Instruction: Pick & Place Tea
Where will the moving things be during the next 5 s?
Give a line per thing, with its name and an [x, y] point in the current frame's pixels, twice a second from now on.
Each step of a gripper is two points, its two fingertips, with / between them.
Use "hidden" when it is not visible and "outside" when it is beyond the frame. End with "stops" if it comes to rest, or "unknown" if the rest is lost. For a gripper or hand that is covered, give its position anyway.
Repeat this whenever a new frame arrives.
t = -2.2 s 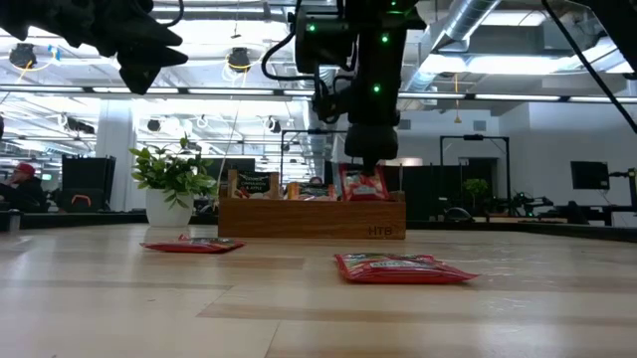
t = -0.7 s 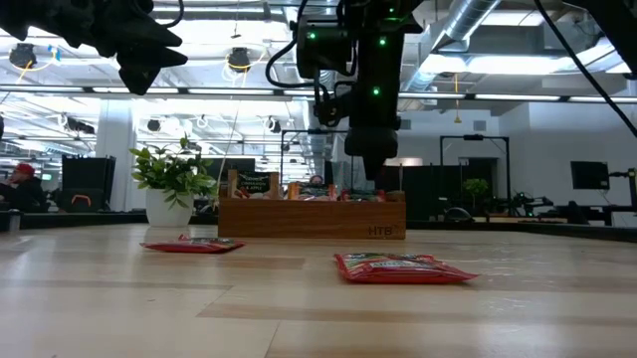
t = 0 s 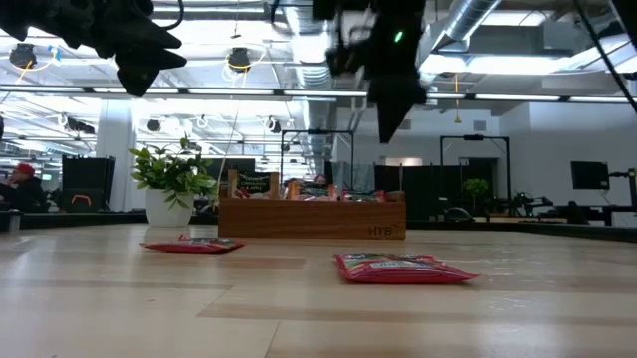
red tea packet: [400, 268] [400, 268] [400, 268] [400, 268] [395, 265] [390, 254] [381, 222] [370, 177] [367, 181] [366, 191] [366, 196]
robot's left gripper: [187, 59]/[181, 43] [184, 64]/[179, 48] [180, 62]/[173, 46] [178, 66]/[171, 50] stops
robot's right gripper: [384, 144]/[384, 140] [376, 74]/[375, 83] [376, 127]/[372, 140] [377, 213]/[373, 217] [393, 263]/[388, 261] [393, 261]/[392, 260] [383, 181]/[383, 181] [373, 149]/[373, 149] [365, 154]/[365, 154] [370, 175]/[370, 175] [369, 179]/[369, 179]

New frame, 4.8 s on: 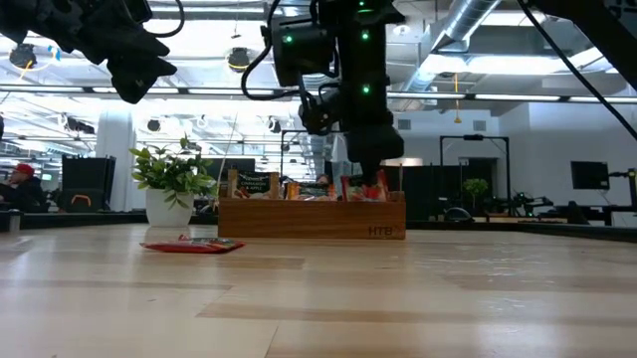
red tea packet: [365, 196] [366, 196] [366, 197] [365, 203] [363, 213] stops
robot's left gripper: [176, 68]/[169, 51] [176, 68]/[169, 51] [176, 68]/[169, 51] [176, 68]/[169, 51] [176, 68]/[169, 51] [176, 63]/[169, 46] [191, 52]/[182, 29] [195, 154]/[191, 141] [219, 180]/[220, 176] [213, 185]/[214, 177] [204, 217]/[207, 215]
robot's right gripper: [369, 178]/[369, 178] [370, 179]/[370, 179] [369, 179]/[369, 179] [369, 180]/[369, 177] [368, 163]/[367, 150] [400, 57]/[409, 53] [462, 58]/[474, 64] [481, 62]/[489, 74] [486, 60]/[492, 71] stops

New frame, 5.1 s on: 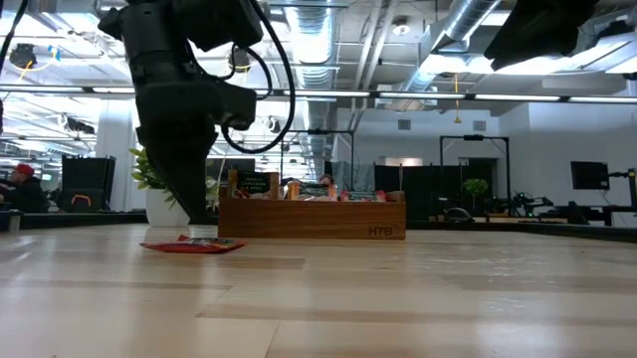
red tea packet: [193, 245] [193, 245] [194, 242] [179, 244] [187, 236] [231, 206] [286, 159] [347, 92] [373, 59] [379, 53] [380, 51]
robot's left gripper: [199, 218]/[201, 217] [190, 237]/[192, 238] [185, 247]/[187, 249] [173, 242]/[173, 242] [185, 227]/[185, 227] [238, 154]/[238, 154] [273, 120]/[273, 120] [338, 48]/[338, 48] [358, 22]/[358, 22] [365, 12]/[365, 12] [368, 8]/[368, 8]
robot's right gripper: [486, 60]/[491, 70] [486, 59]/[490, 70] [486, 59]/[490, 69] [486, 59]/[490, 69] [486, 59]/[490, 69] [485, 58]/[489, 69] [459, 54]/[465, 65] [411, 34]/[409, 51] [401, 23]/[399, 47] [400, 24]/[399, 48] [398, 29]/[397, 39]

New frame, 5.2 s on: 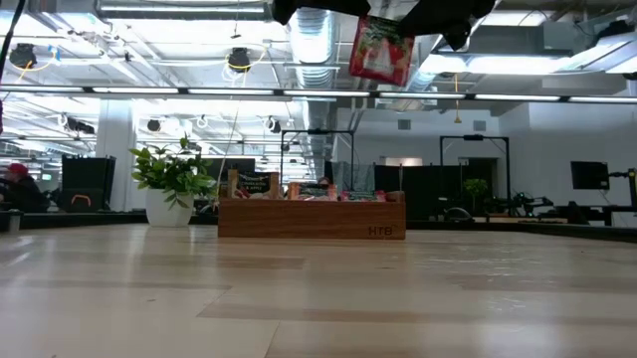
red tea packet: [381, 51] [381, 52] [388, 75] [382, 115] [371, 157] [367, 183] [368, 184] [367, 183] [366, 188] [366, 194] [367, 195]
robot's left gripper: [368, 9]/[368, 9] [368, 10]/[368, 10] [359, 21]/[366, 16] [271, 101]/[277, 103] [226, 140]/[230, 144] [207, 113]/[212, 111] [195, 98]/[200, 89] stops
robot's right gripper: [398, 33]/[398, 34] [397, 35]/[397, 35] [402, 51]/[402, 51] [390, 97]/[390, 97] [367, 148]/[367, 148] [369, 162]/[369, 162] [372, 165]/[372, 165] [370, 163]/[370, 163] [375, 175]/[375, 175] stops

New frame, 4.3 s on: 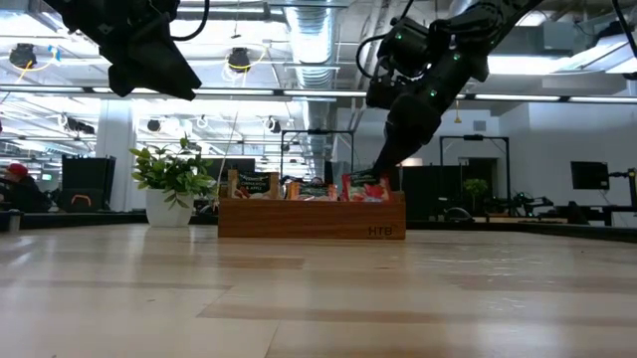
red tea packet: [366, 194] [367, 195] [367, 196] [367, 197] [366, 207] [370, 203] [373, 200] stops
robot's left gripper: [196, 96]/[200, 85] [196, 95]/[200, 85] [196, 95]/[200, 85] [196, 95]/[200, 85] [197, 94]/[201, 84] [198, 93]/[201, 82] [200, 89]/[204, 77] [200, 88]/[203, 76] [199, 82]/[202, 69] [180, 28]/[178, 10] [159, 75]/[157, 58]
robot's right gripper: [372, 175]/[372, 175] [373, 176]/[373, 176] [376, 178]/[376, 179] [370, 158]/[370, 159] [365, 189]/[366, 189] [361, 158]/[361, 158] [361, 185]/[361, 185] [360, 163]/[360, 163] [427, 74]/[427, 74] [495, 23]/[495, 23] [530, 40]/[530, 40]

